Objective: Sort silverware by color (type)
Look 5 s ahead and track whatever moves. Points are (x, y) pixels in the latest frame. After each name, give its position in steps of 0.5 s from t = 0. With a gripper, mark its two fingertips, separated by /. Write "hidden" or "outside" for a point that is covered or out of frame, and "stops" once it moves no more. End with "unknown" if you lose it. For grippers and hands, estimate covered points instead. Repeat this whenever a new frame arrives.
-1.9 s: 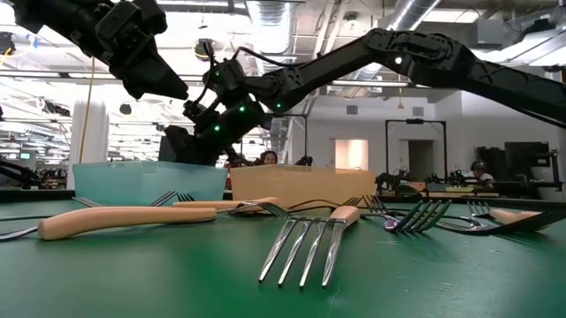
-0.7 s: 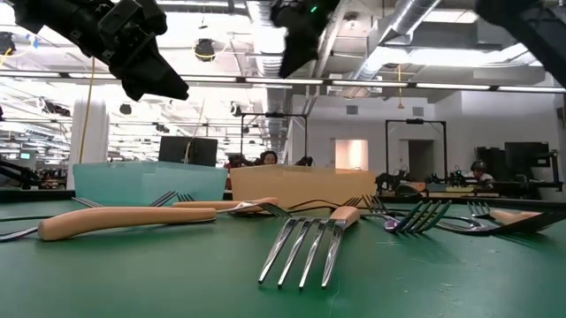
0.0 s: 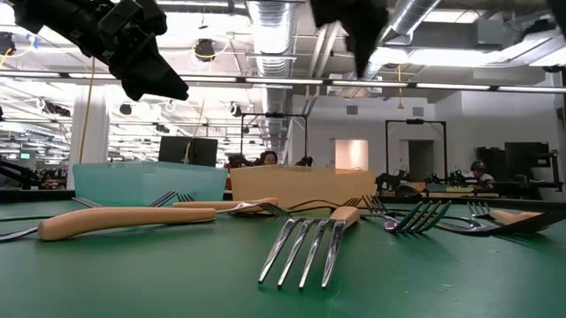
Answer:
black metal fork: (478, 223) (478, 223) (478, 223) (478, 223) (478, 223) (478, 223) (480, 223) (483, 222) (452, 202) (399, 169) (351, 141)
wooden-handled fork: (508, 216) (508, 216) (508, 216) (508, 216) (508, 216) (508, 216) (508, 216) (506, 216) (495, 214) (477, 212) (463, 210)
dark shiny metal fork: (419, 216) (419, 216) (419, 216) (419, 216) (419, 216) (419, 216) (419, 216) (404, 218) (396, 219) stops
robot's right gripper: (365, 79)/(365, 81) (436, 145)/(439, 146) (438, 154)/(443, 156) (438, 174)/(454, 179) (433, 194)/(451, 199) (459, 227)/(476, 226) (468, 232)/(478, 231) (466, 231)/(467, 231) (428, 206)/(429, 206) (374, 168)/(374, 168) (348, 139)/(348, 139)

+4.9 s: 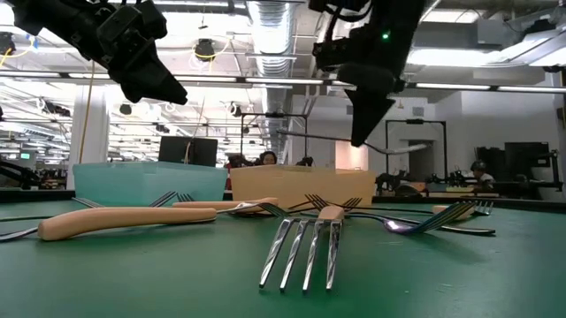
black metal fork: (356, 142) (331, 137) (310, 133) (303, 137) (311, 165) (318, 179) hidden hidden hidden hidden hidden
robot's right gripper: (356, 146)/(356, 145) (333, 130)/(333, 130) (317, 140)/(317, 140) (305, 144)/(305, 143) (312, 175)/(312, 175) (317, 189)/(317, 188) (322, 203)/(321, 203) (321, 203)/(321, 202) (321, 204)/(320, 202) (321, 204)/(320, 202) (327, 205)/(325, 201)

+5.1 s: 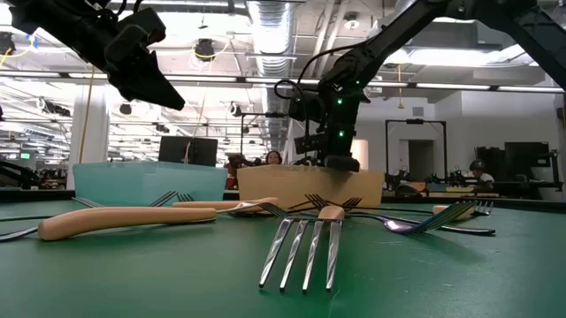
wooden-handled fork: (463, 210) (463, 210) (463, 210) (463, 210) (463, 210) (463, 210) (463, 210) (463, 210) (467, 211) (473, 213) (423, 152)
robot's left gripper: (181, 107)/(182, 104) (181, 107)/(182, 104) (180, 107)/(182, 105) (180, 107)/(182, 104) (180, 107)/(182, 104) (180, 107)/(182, 104) (181, 107)/(182, 104) (181, 107)/(182, 104) (182, 123)/(184, 121) (191, 103)/(193, 100) (187, 80)/(188, 75)
robot's right gripper: (326, 203)/(324, 198) (318, 167)/(316, 165) (350, 113)/(348, 114) (367, 56)/(367, 60) (418, 44)/(417, 52) (460, 81)/(456, 90) (456, 151)/(441, 154) (469, 221)/(447, 216) (461, 226)/(446, 223) (449, 221)/(440, 219) (400, 146)/(396, 146)

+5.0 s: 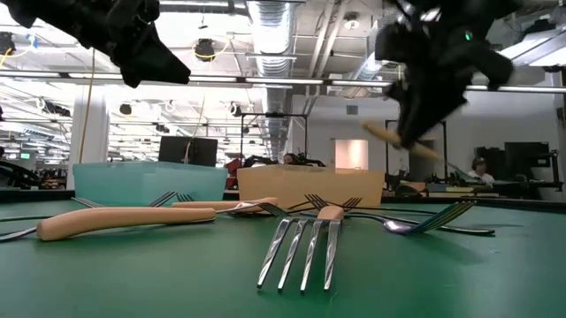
robot's left gripper: (187, 80)/(188, 75) (180, 85)/(181, 80) (178, 87)/(179, 82) (173, 95)/(174, 91) stops
robot's right gripper: (400, 146)/(396, 146) (373, 55)/(375, 60) outside/(434, 11) outside outside outside outside outside outside outside outside

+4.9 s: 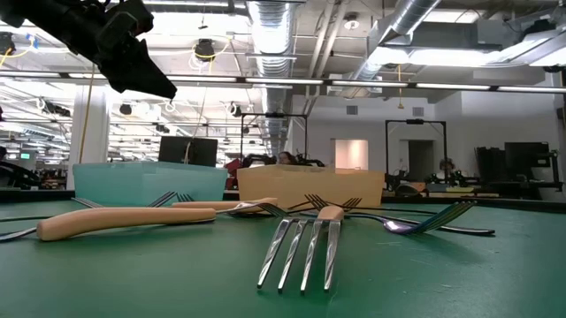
robot's right gripper: outside outside outside outside outside outside outside (415, 97)/(427, 108) (353, 162)/(365, 172) (367, 197)/(377, 205) (362, 221)/(371, 225)

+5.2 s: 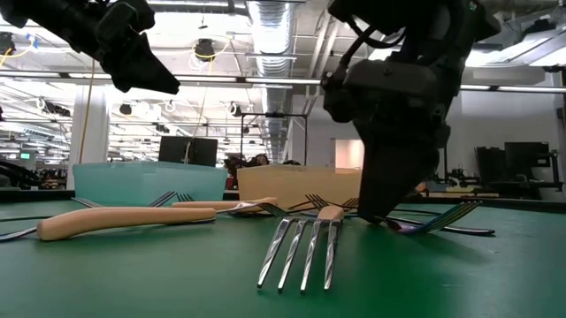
iridescent rainbow fork: (403, 221) (402, 220) (398, 212) (374, 180) (335, 149) (296, 129) (253, 122) (202, 135) (188, 127) (175, 137) (180, 155)
robot's right gripper: (365, 222)/(373, 226) (378, 228)/(381, 228) (380, 226)/(381, 227) (360, 170)/(361, 171) (306, 148)/(307, 148) (276, 121)/(277, 122) (244, 115)/(245, 116) (203, 136)/(204, 136) (190, 126)/(191, 126) (180, 136)/(181, 136) (181, 153)/(182, 153)

